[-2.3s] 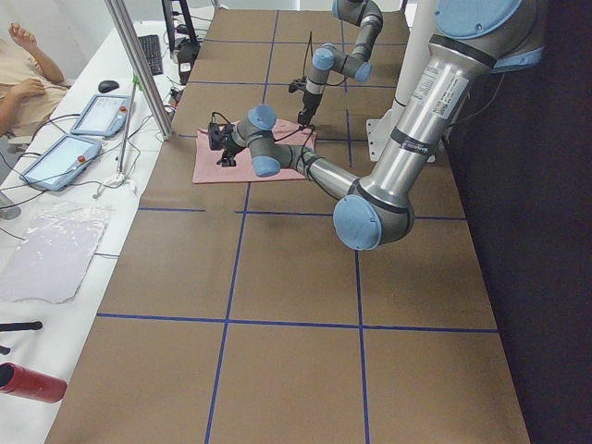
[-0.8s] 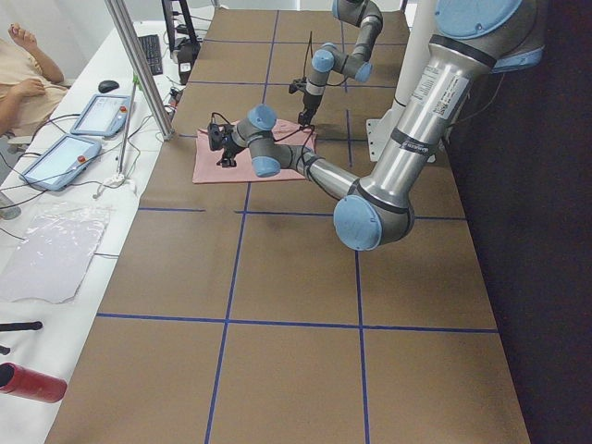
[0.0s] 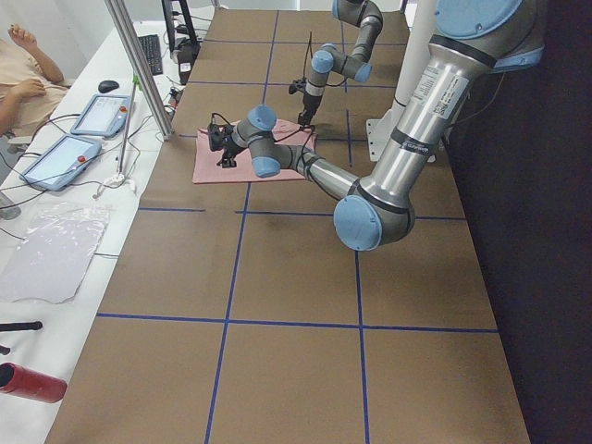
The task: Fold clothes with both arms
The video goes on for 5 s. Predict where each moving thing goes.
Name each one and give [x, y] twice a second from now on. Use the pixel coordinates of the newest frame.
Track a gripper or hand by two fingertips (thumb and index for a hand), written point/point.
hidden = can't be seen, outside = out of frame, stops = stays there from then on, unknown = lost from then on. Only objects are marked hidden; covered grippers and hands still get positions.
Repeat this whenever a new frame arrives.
pink shirt: [254, 153] [255, 153] [257, 152] [260, 151] [264, 149] [267, 148] [269, 148] [270, 148] [271, 146] [276, 144] [283, 141]
robot's left gripper: [219, 165]/[218, 151] [219, 165]/[218, 151] [220, 165]/[218, 151] [224, 164]/[222, 150] [281, 164]/[275, 150] [326, 173]/[316, 160] [334, 176]/[325, 164] [332, 177]/[327, 171] [330, 170]/[330, 170] [338, 142]/[338, 142] [331, 115]/[331, 115]
robot's right gripper: [301, 130]/[307, 125] [302, 130]/[307, 125] [304, 129]/[305, 128] [304, 127]/[305, 127] [313, 120]/[314, 119] [318, 119]/[318, 119] [318, 118]/[318, 118] [318, 118]/[318, 118] [317, 117]/[318, 117] [331, 100]/[331, 100] [316, 80]/[317, 80]

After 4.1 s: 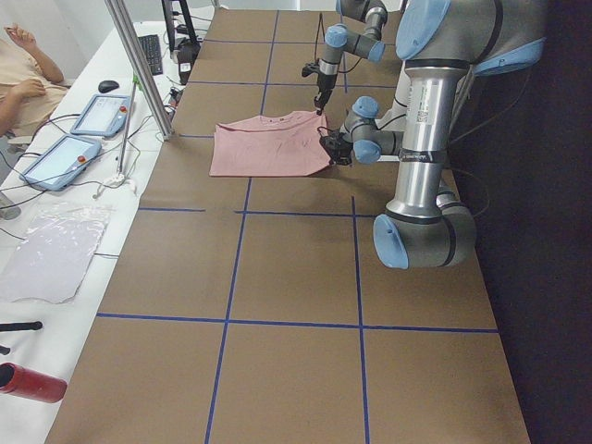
pink shirt: [271, 146] [278, 143] [284, 140] [287, 139] [286, 139] [285, 139] [282, 139] [280, 139] [275, 137] [269, 135] [267, 134]
human hand on the left: [40, 82]/[45, 91] [40, 82]/[45, 91] [40, 82]/[45, 91] [40, 82]/[46, 91] [40, 82]/[46, 91] [41, 82]/[46, 91] [41, 83]/[46, 91] [41, 84]/[46, 92] [42, 97]/[47, 104] [44, 110]/[48, 116] outside
human hand on the right: [6, 29]/[14, 24] [6, 28]/[14, 23] [7, 27]/[15, 23] [8, 28]/[15, 23] [9, 29]/[15, 23] [10, 31]/[16, 24] [10, 30]/[16, 25] [10, 30]/[17, 26] [13, 37]/[18, 32] [17, 44]/[20, 38] [18, 46]/[20, 41]
robot's left gripper: [331, 164]/[331, 164] [343, 132]/[343, 132] [314, 117]/[314, 116] [275, 140]/[275, 140] [268, 142]/[268, 142] [260, 139]/[260, 139] [258, 142]/[258, 142] [243, 149]/[241, 144] [234, 148]/[229, 129] [228, 158]/[227, 137] [203, 206]/[213, 183]
robot's right gripper: [319, 115]/[319, 114] [334, 89]/[335, 89] [301, 87]/[302, 87] [272, 103]/[272, 102] [272, 101]/[273, 101] [270, 95]/[271, 94] [268, 98]/[269, 98] [249, 109]/[249, 109] [231, 97]/[238, 95] [226, 81]/[238, 76] [230, 46]/[237, 40]

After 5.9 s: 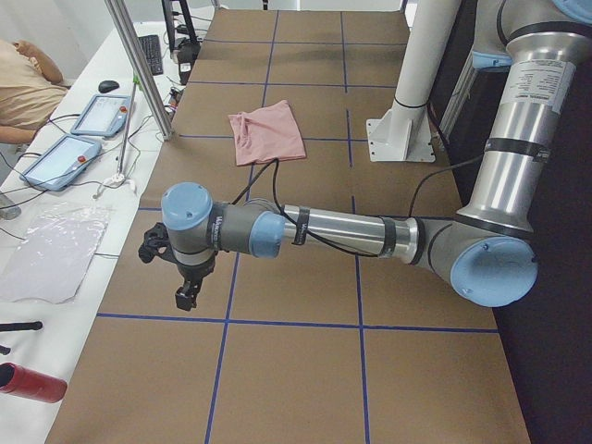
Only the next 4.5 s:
human hand on the right: [15, 45]/[18, 42] [17, 44]/[21, 40] [20, 42]/[23, 37] [22, 41]/[26, 35] [26, 40]/[31, 33] [30, 38]/[35, 32] [34, 37]/[40, 30] [30, 40]/[35, 34] [25, 44]/[29, 39] [22, 46]/[25, 42]
robot's left gripper: [193, 304]/[209, 272] [235, 315]/[248, 283] [243, 312]/[257, 280] [244, 313]/[258, 281] [246, 310]/[260, 278] stops
robot's right gripper: [265, 10]/[266, 4] [270, 19]/[269, 12] [272, 19]/[272, 12] [271, 19]/[271, 12] [273, 20]/[272, 13] stops

